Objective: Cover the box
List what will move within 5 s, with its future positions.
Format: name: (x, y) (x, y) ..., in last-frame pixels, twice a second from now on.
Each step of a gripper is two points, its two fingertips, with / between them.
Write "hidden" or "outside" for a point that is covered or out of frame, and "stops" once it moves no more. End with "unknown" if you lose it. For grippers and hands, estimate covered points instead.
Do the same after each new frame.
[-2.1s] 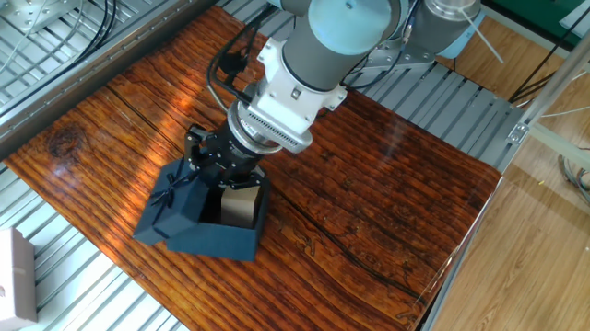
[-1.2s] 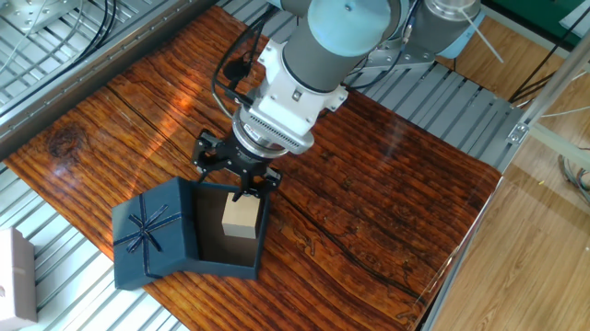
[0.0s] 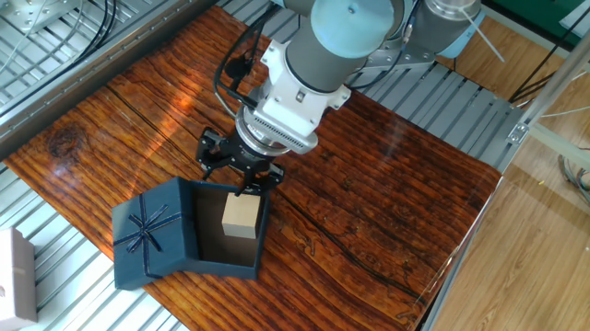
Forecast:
gripper: (238, 189)/(208, 173) (235, 189)/(208, 176) (212, 195)/(184, 184) (198, 208)/(170, 198) (200, 209)/(171, 200) (208, 209)/(181, 200) (206, 210)/(180, 200) (204, 208)/(177, 198) (205, 209)/(177, 199) (205, 212)/(177, 203) (202, 215)/(175, 207)

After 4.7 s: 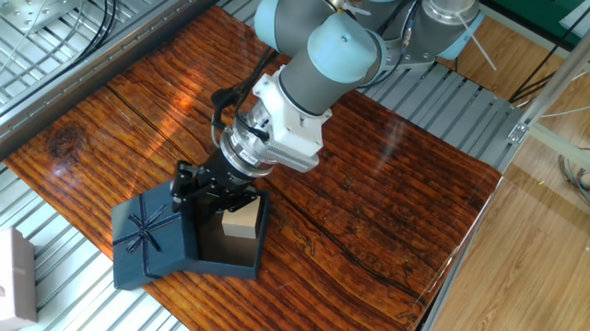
gripper: (205, 213)/(176, 204) (201, 216)/(175, 208) (196, 216)/(176, 209) (193, 210)/(176, 205) (193, 209)/(175, 203) (191, 214)/(172, 207) (189, 218)/(170, 212) (190, 222)/(170, 215) (190, 223)/(172, 216) (188, 216)/(171, 210) (191, 207)/(167, 200)

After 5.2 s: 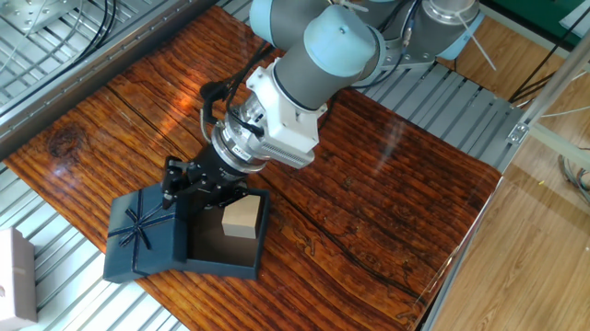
dark blue lid with ribbon bow: (146, 232) (146, 232) (146, 232) (146, 232) (148, 230) (151, 227) (153, 225) (162, 222) (170, 220) (178, 218) (184, 212)
gripper: (194, 209)/(166, 200) (199, 215)/(165, 206) (197, 218)/(163, 209) (194, 219)/(161, 211) (189, 217)/(165, 210) (189, 213)/(167, 207) (192, 209)/(171, 202) (199, 205)/(178, 198) (207, 201)/(187, 194) (212, 196)/(192, 188) (219, 189)/(200, 181)

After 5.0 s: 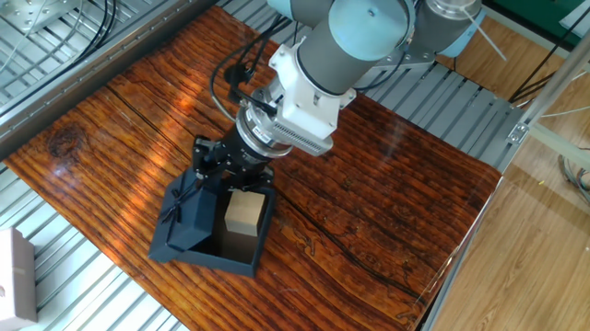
dark blue lid with ribbon bow: (184, 212) (182, 209) (162, 198) (156, 197) (156, 193) (171, 185) (183, 185) (189, 198) (191, 200) (193, 194) (200, 195)
gripper: (219, 188)/(200, 180) (213, 184)/(196, 177) (195, 176)/(179, 170) (181, 173)/(164, 167) (185, 171)/(168, 165) (205, 163)/(188, 156) (220, 168)/(204, 160) (226, 182)/(210, 173) (228, 186)/(212, 177) (230, 175)/(215, 166) (239, 178)/(224, 169)

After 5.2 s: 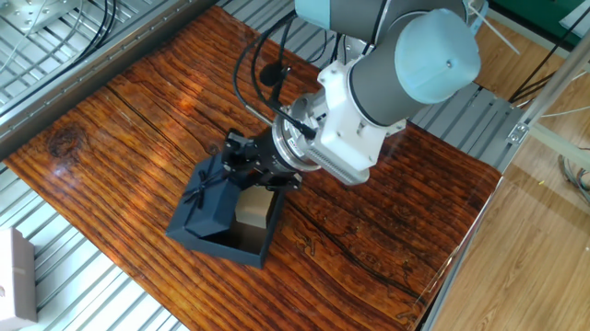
dark blue lid with ribbon bow: (205, 198) (213, 198) (226, 200) (238, 204) stops
dark blue box: (236, 219) (243, 218) (256, 220) (264, 222) stops
wooden cube: (254, 205) (263, 205) (275, 207) (286, 209) stops
gripper: (243, 180)/(228, 170) (252, 181)/(237, 171) (266, 184)/(249, 172) (290, 194)/(268, 176) (302, 199)/(281, 182) (266, 182)/(265, 182) (231, 175)/(230, 175) (206, 172)/(205, 172) (195, 179)/(194, 179) (200, 171)/(199, 171) (201, 157)/(200, 157)

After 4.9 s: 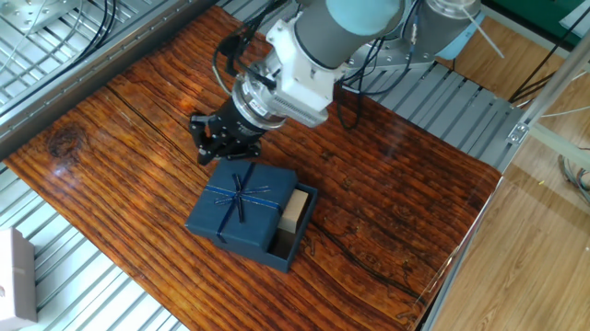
dark blue lid with ribbon bow: (241, 205) (241, 205) (241, 205) (241, 205) (241, 205) (241, 205) (241, 205) (246, 207) (253, 210) (261, 213) (266, 215)
gripper: (203, 158)/(202, 157) (190, 161)/(190, 161) (187, 171)/(186, 171) (188, 176)/(188, 175) (187, 179)/(186, 178) (190, 185)/(190, 185) (195, 188)/(194, 188) (206, 186)/(206, 186) (215, 184)/(215, 184) (226, 182)/(225, 182) (235, 180)/(235, 180)

